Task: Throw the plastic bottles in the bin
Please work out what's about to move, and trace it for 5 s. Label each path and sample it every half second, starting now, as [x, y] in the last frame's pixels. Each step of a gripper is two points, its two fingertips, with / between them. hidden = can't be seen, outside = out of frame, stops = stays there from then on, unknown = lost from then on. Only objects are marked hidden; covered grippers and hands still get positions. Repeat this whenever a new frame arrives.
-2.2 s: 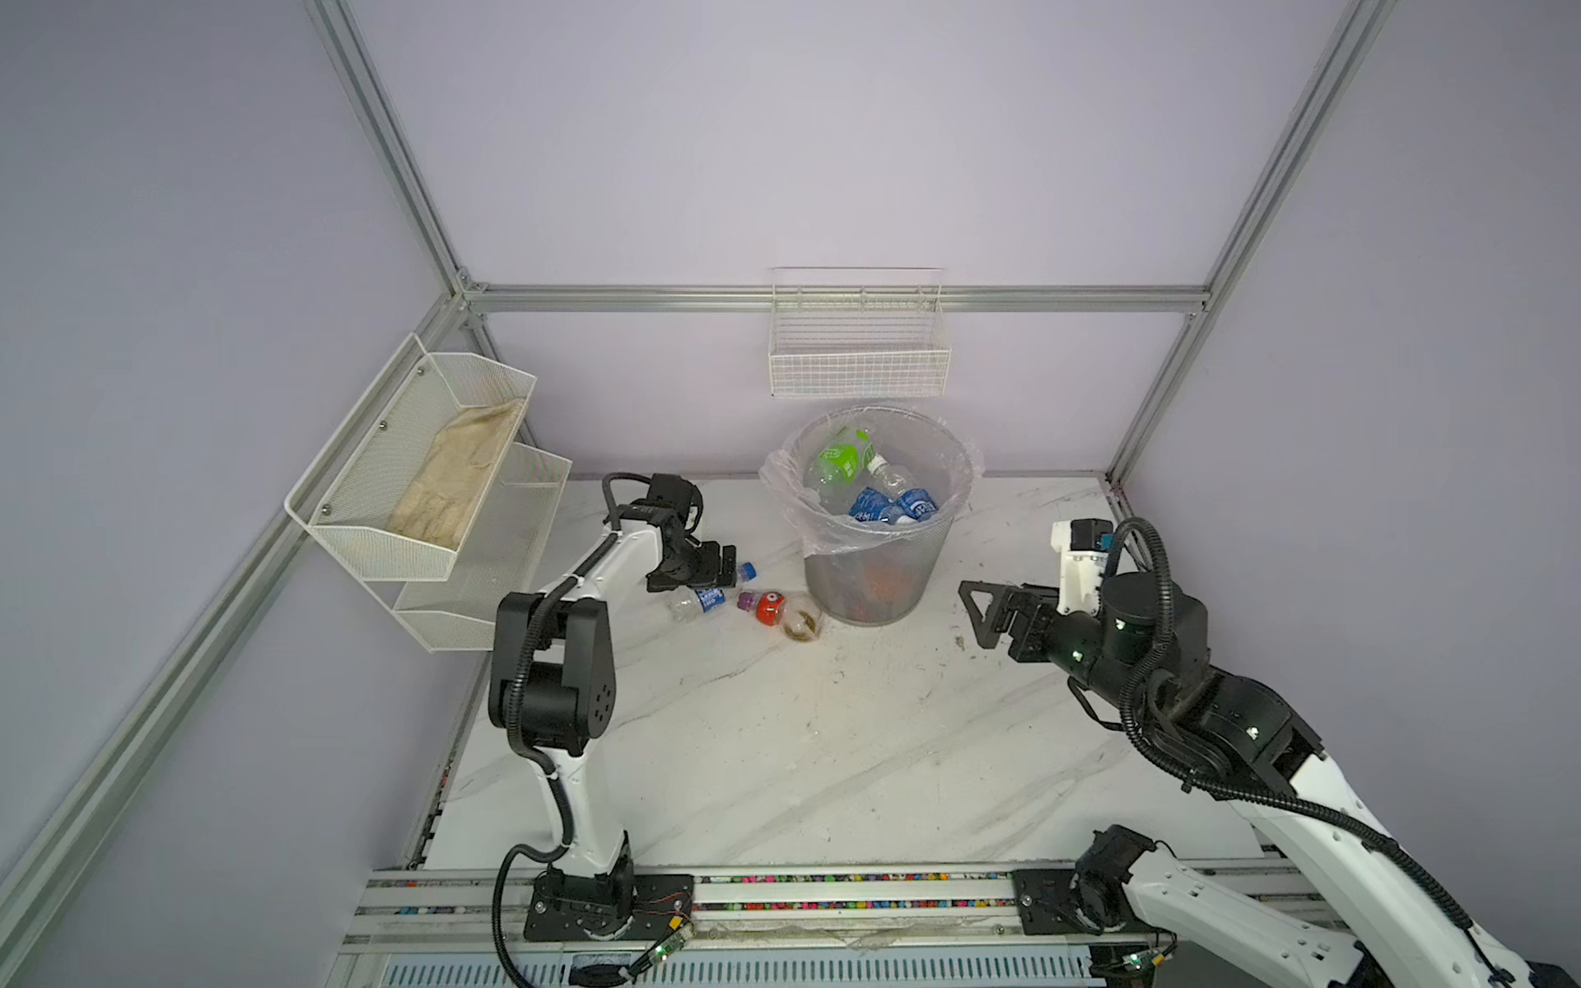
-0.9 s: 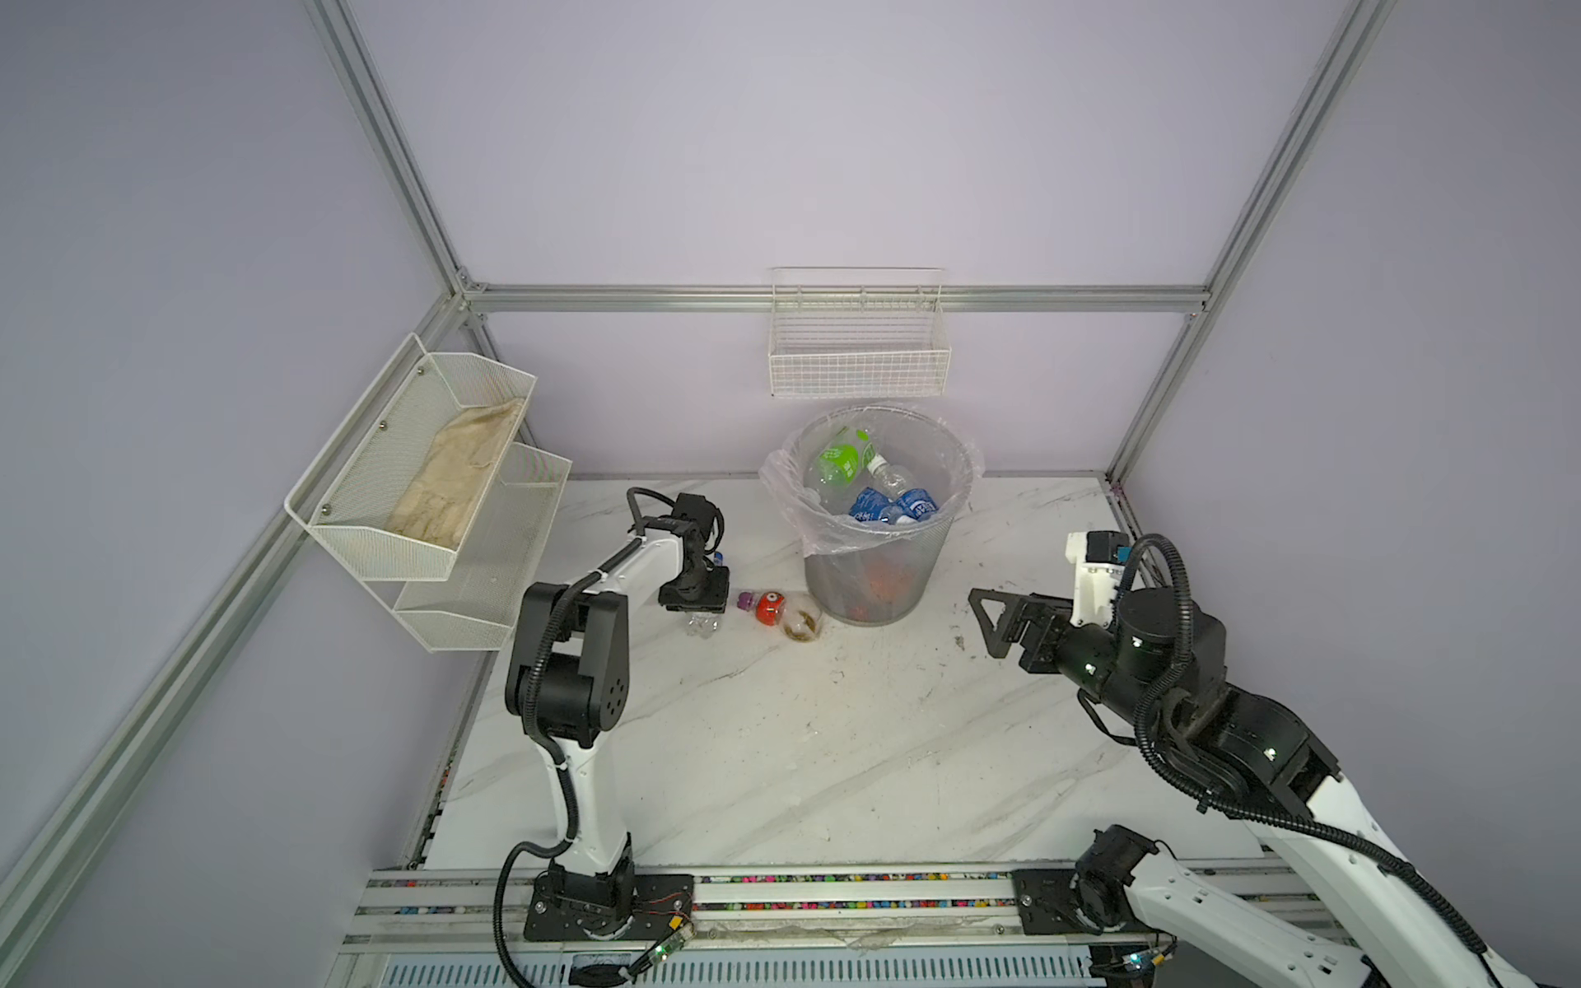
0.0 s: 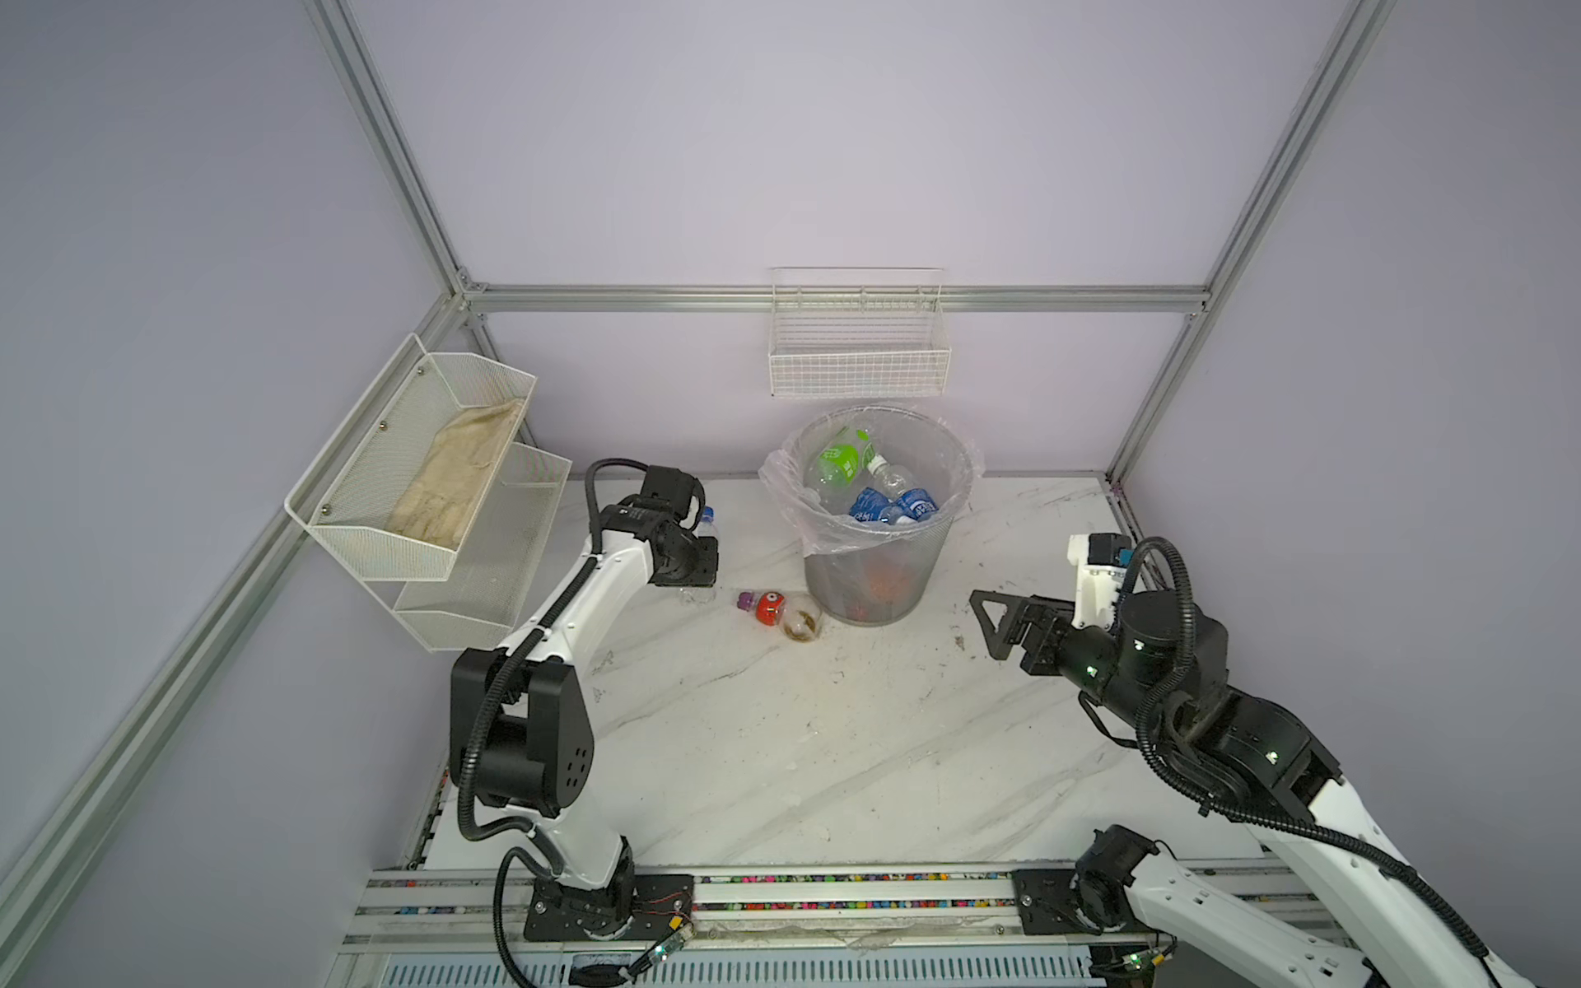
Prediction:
clear bottle with blue label and cap: [694, 546] [674, 416] [616, 321] [624, 307] [666, 310] [832, 441] [914, 493] stops
robot's left gripper: [687, 570]/[712, 570] [671, 439]/[699, 437] [618, 356]/[649, 357] [625, 347]/[654, 348] [676, 339]/[701, 339] [824, 436]/[888, 448] [769, 399]/[846, 419] [765, 431]/[838, 452] [724, 505]/[797, 527] [680, 596]/[750, 606] [633, 658]/[703, 658]
robot's right gripper: [972, 595]/[1028, 601] [972, 595]/[1028, 601] [978, 595]/[1033, 602] [980, 596]/[1035, 604] [980, 597]/[1034, 604] [985, 604]/[1040, 611] [980, 604]/[1035, 611] [975, 607]/[1030, 613] [928, 622]/[985, 623] [886, 666]/[944, 656] [786, 678]/[846, 645]

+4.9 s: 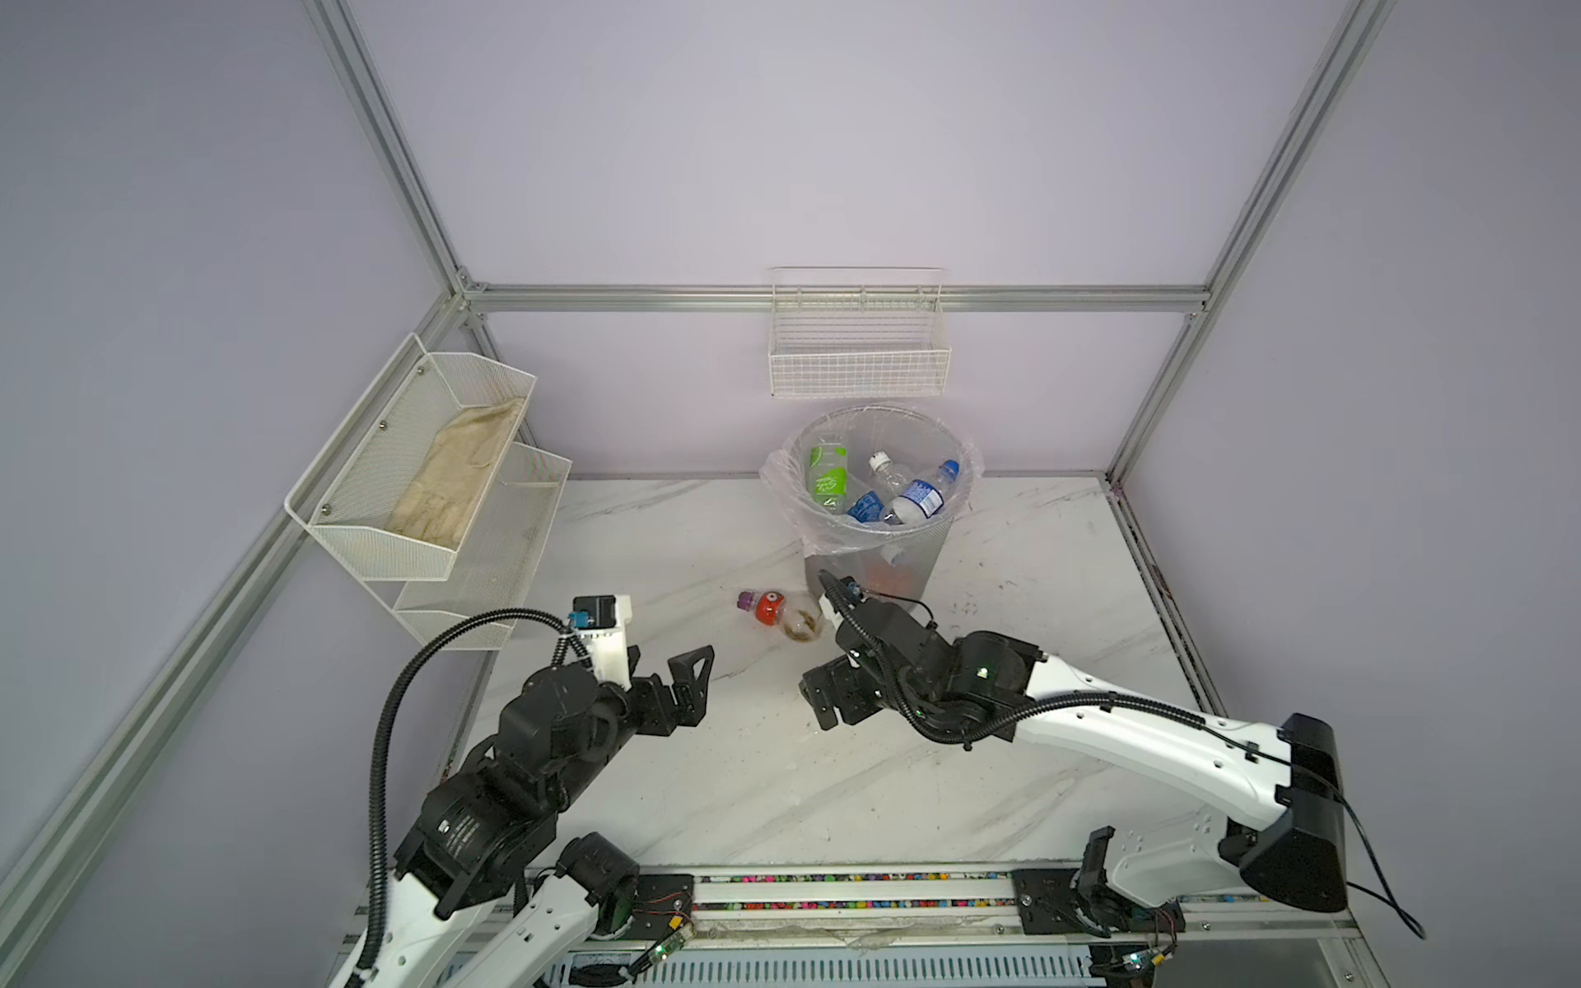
bottle with red label and purple cap: [783, 615] hidden [783, 615] [783, 615] [780, 618] [779, 619] [781, 617] [777, 617] [730, 572] [759, 483] [916, 391]
robot's left gripper: [642, 650]/[712, 651] [613, 681]/[684, 679] [608, 687]/[678, 683] [608, 687]/[679, 684] [610, 686]/[681, 683] [610, 686]/[681, 682] [610, 686]/[681, 682] [609, 685]/[680, 682] [609, 685]/[680, 682] [610, 685]/[681, 683] [633, 658]/[698, 666]
robot's right gripper: [802, 687]/[862, 657] [735, 664]/[787, 622] [742, 628]/[789, 589] [770, 639]/[813, 602] [787, 656]/[824, 625] [781, 655]/[822, 623] [762, 634]/[802, 601] [776, 644]/[802, 622] [734, 633]/[762, 607] [706, 527]/[748, 498] [879, 435]/[925, 413]

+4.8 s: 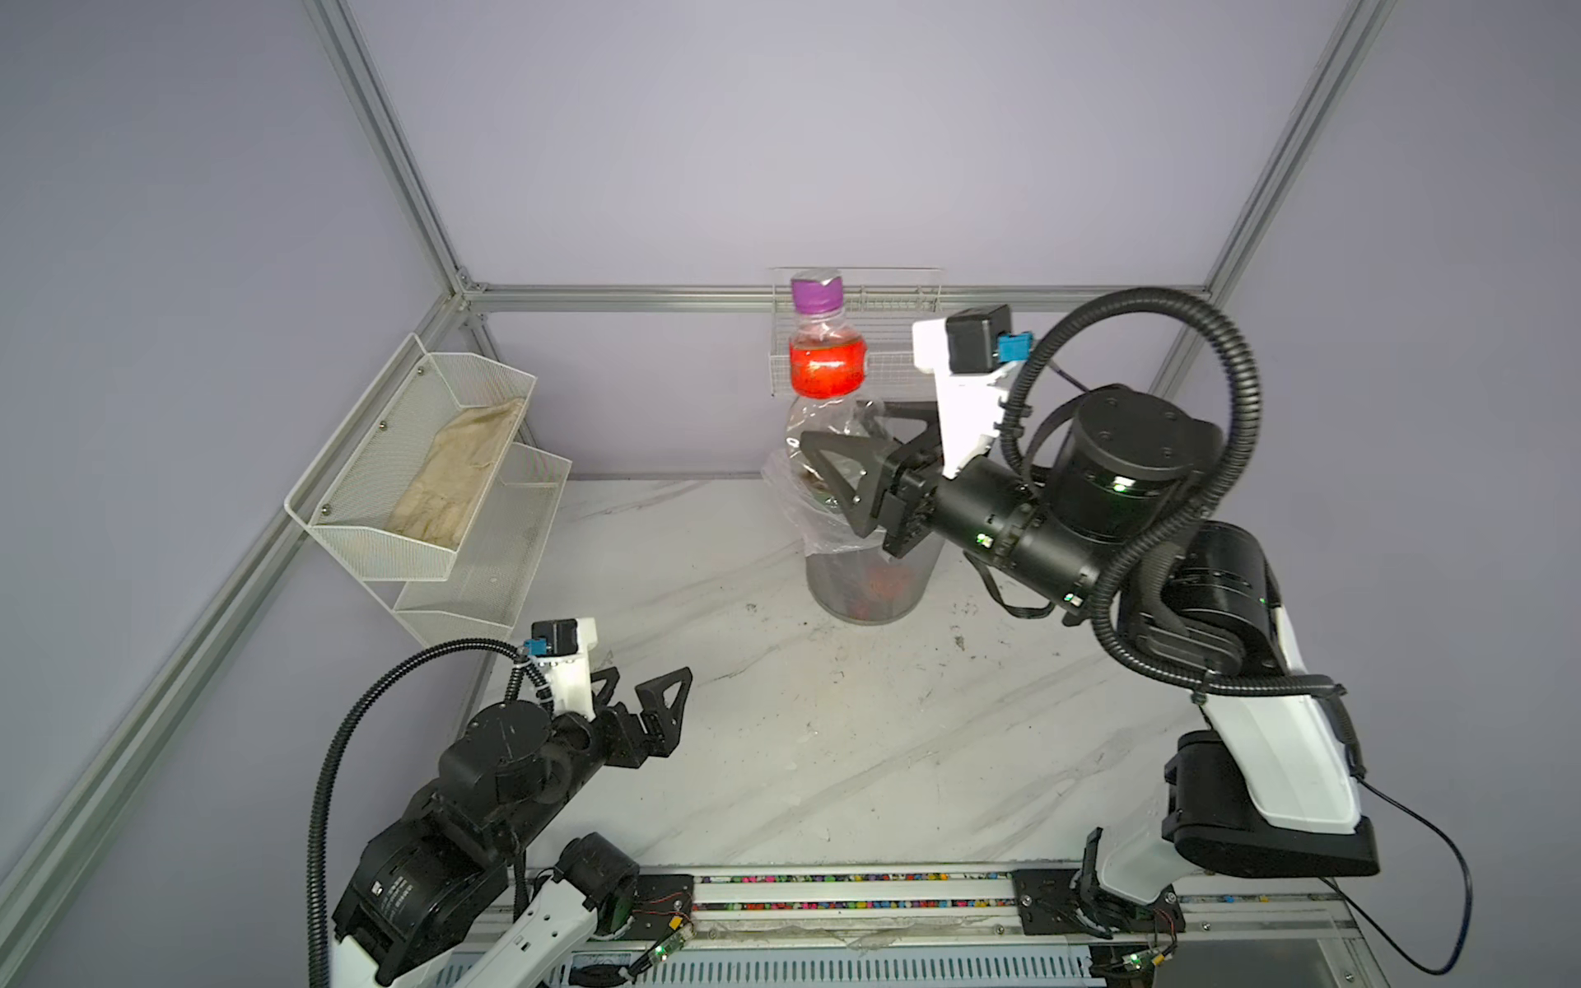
bottle with red label and purple cap: [830, 400] [1027, 379] [1003, 376] [981, 360] [946, 355] [919, 384] [899, 453] stops
robot's left gripper: [622, 671]/[691, 672] [655, 647]/[714, 662] [666, 638]/[722, 655] [668, 641]/[725, 658] [668, 643]/[724, 659] [664, 648]/[720, 665] [664, 649]/[721, 664] [665, 647]/[723, 660] [671, 636]/[734, 644] [655, 623]/[726, 626] [625, 596]/[704, 601]
robot's right gripper: [798, 444]/[844, 416] [979, 424]/[1025, 414] [940, 430]/[993, 422] [939, 386]/[1001, 382] [929, 368]/[991, 363] [875, 425]/[946, 417] [919, 417]/[996, 412] [911, 442]/[985, 437] [922, 451]/[997, 446] [950, 447]/[1029, 442] [978, 476]/[1058, 471]

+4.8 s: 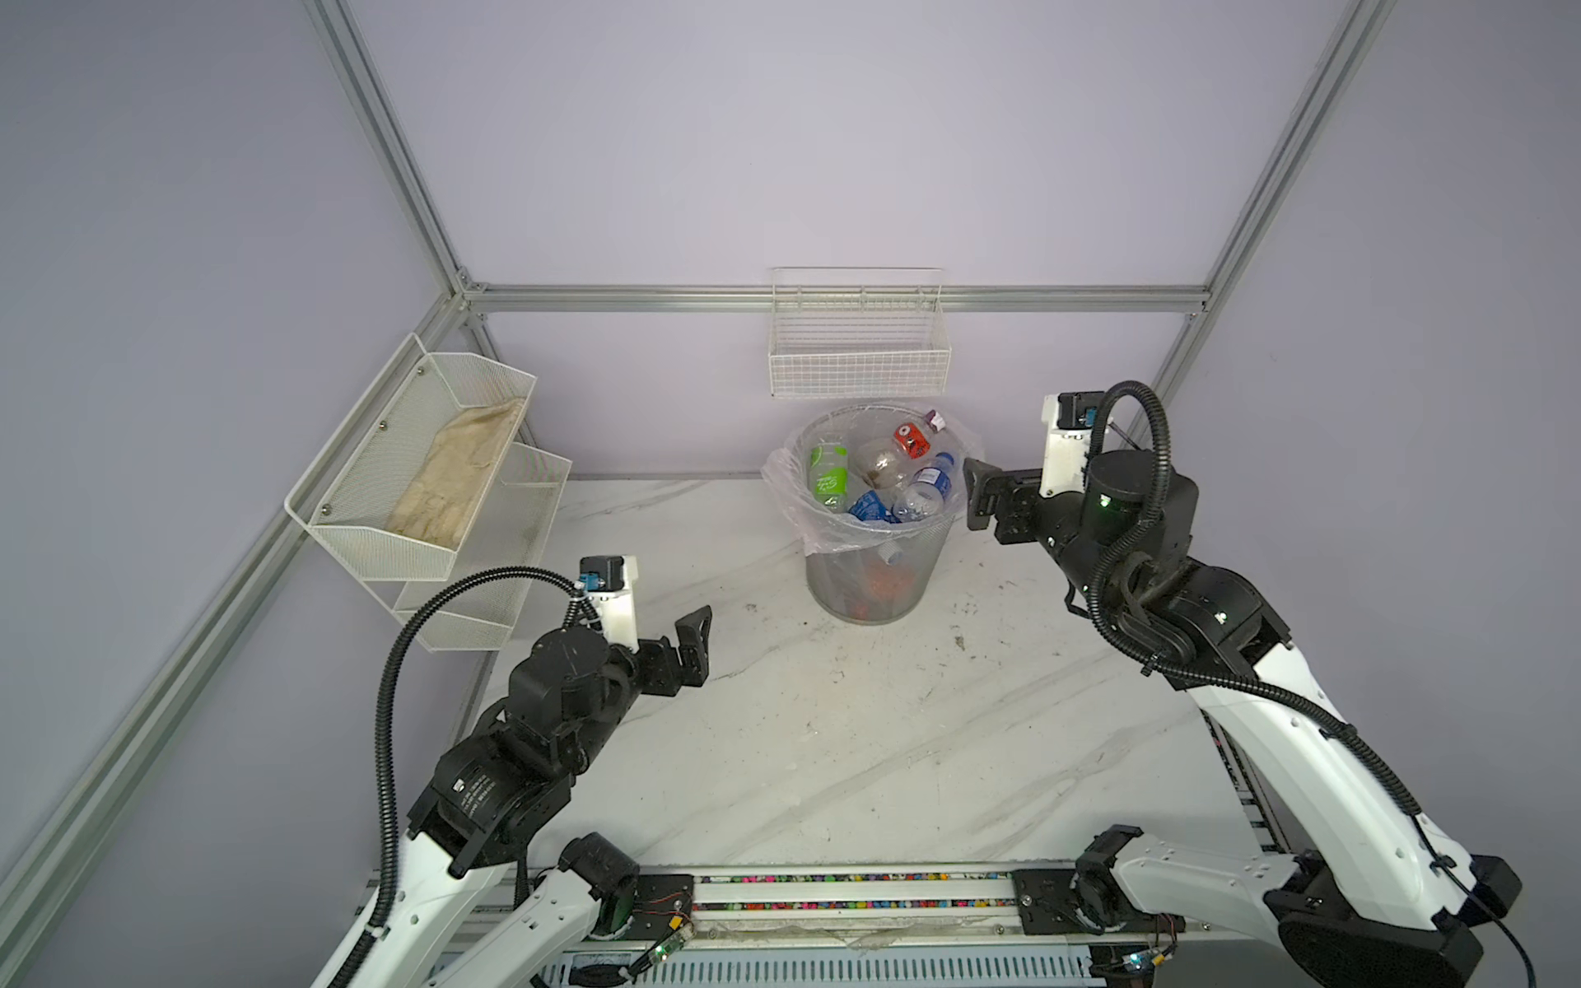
robot's left gripper: [633, 605]/[710, 610] [607, 582]/[690, 584] [594, 597]/[677, 596] [606, 622]/[683, 621] [601, 643]/[673, 640] [600, 658]/[669, 654] [594, 662]/[663, 652] [595, 659]/[660, 651] [599, 647]/[663, 641] [599, 624]/[663, 619] [594, 616]/[660, 606]
robot's right gripper: [966, 463]/[1045, 456] [1008, 515]/[1087, 513] [1008, 557]/[1085, 556] [1003, 588]/[1077, 588] [1001, 607]/[1073, 612] [997, 624]/[1066, 632] [1007, 617]/[1076, 630] [1030, 609]/[1095, 633] [1018, 585]/[1080, 607] [1023, 578]/[1088, 598] [1005, 601]/[1066, 610]

